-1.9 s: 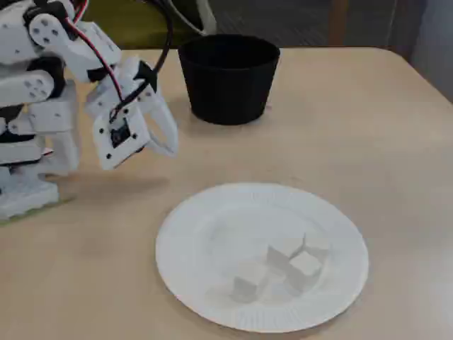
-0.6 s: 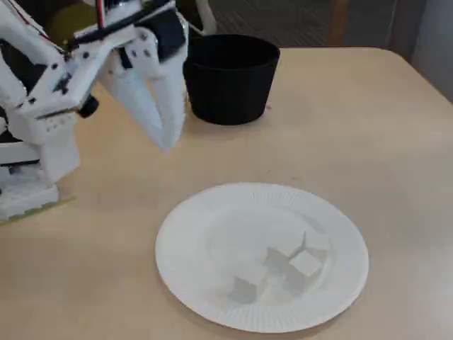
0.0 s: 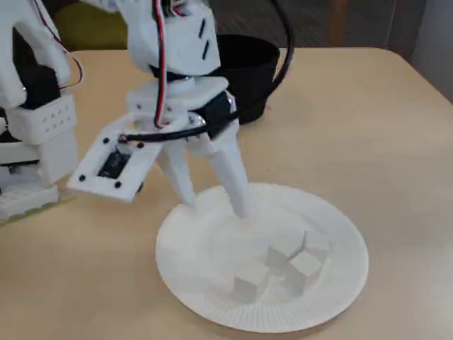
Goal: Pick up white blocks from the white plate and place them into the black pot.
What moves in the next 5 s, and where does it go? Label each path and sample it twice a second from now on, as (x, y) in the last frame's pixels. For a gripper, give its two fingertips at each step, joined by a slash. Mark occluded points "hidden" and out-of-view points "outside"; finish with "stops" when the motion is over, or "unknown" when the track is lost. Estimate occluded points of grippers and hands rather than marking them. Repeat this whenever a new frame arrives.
white block: (251, 282) (251, 282) (252, 281) (272, 256) hidden hidden hidden (239, 62) hidden hidden hidden
gripper: (196, 208)/(240, 217) (208, 250)/(275, 271) (232, 273)/(290, 295) (261, 281)/(279, 287) (296, 92)/(316, 85) (232, 6)/outside (225, 40)/(231, 29) (224, 48)/(233, 34) (249, 76)/(249, 76) (246, 157)/(251, 157) (261, 202)/(308, 206)

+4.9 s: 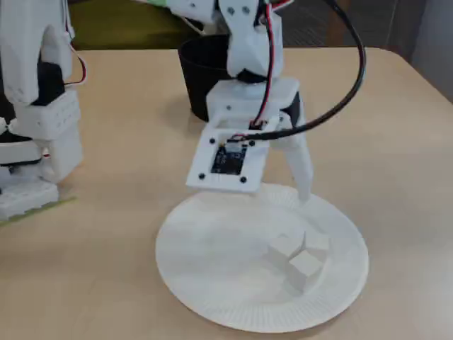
white block: (316, 247) (316, 247) (316, 247) (316, 247) (315, 247) (309, 245) (297, 237) (336, 73) hidden (223, 30) hidden
gripper: (257, 195)/(301, 199) (285, 223)/(337, 227) (299, 242)/(342, 245) (316, 251)/(345, 253) (303, 250)/(354, 255) (286, 256)/(318, 265) (285, 253)/(303, 258) (347, 109)/(368, 101) outside (228, 37)/(234, 26) (230, 53)/(246, 28)

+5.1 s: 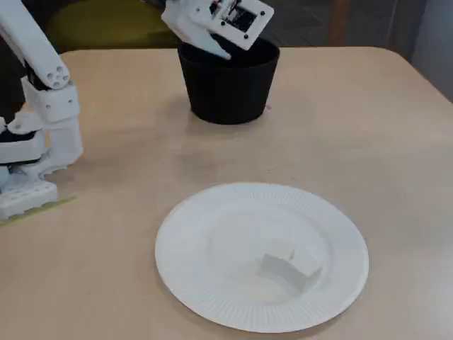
gripper: (233, 57)/(241, 44) (235, 98)/(235, 98) (204, 175)/(204, 175) (208, 191)/(207, 191) (219, 206)/(219, 206) (241, 215)/(236, 237) (247, 215)/(236, 239) (260, 230)/(249, 254) (268, 238)/(256, 261) (282, 249)/(273, 266) (277, 257)/(272, 271)

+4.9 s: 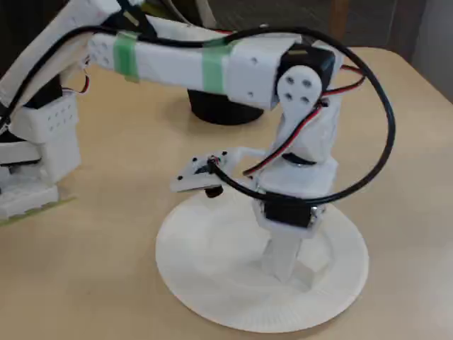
white block: (277, 258) (266, 241) (317, 146) hidden hidden (236, 16) hidden hidden hidden hidden hidden
gripper: (277, 256)/(273, 269) (268, 239)/(264, 252) (270, 209)/(271, 222) (361, 23)/(379, 13) outside (229, 25)/(237, 18) (234, 47)/(248, 38) (272, 29)/(272, 29) (279, 169)/(281, 169) (285, 226)/(352, 272) (284, 242)/(337, 281)

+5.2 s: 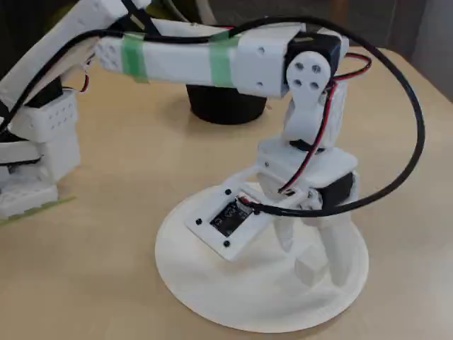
white block: (311, 267) (310, 264) (309, 261) (330, 215) (395, 83) hidden (224, 4) hidden hidden hidden hidden
gripper: (286, 248)/(334, 283) (305, 266)/(327, 281) (307, 266)/(321, 277) (336, 227)/(353, 234) outside outside (221, 22)/(230, 16) (222, 15)/outside outside outside (200, 130)/(201, 130)

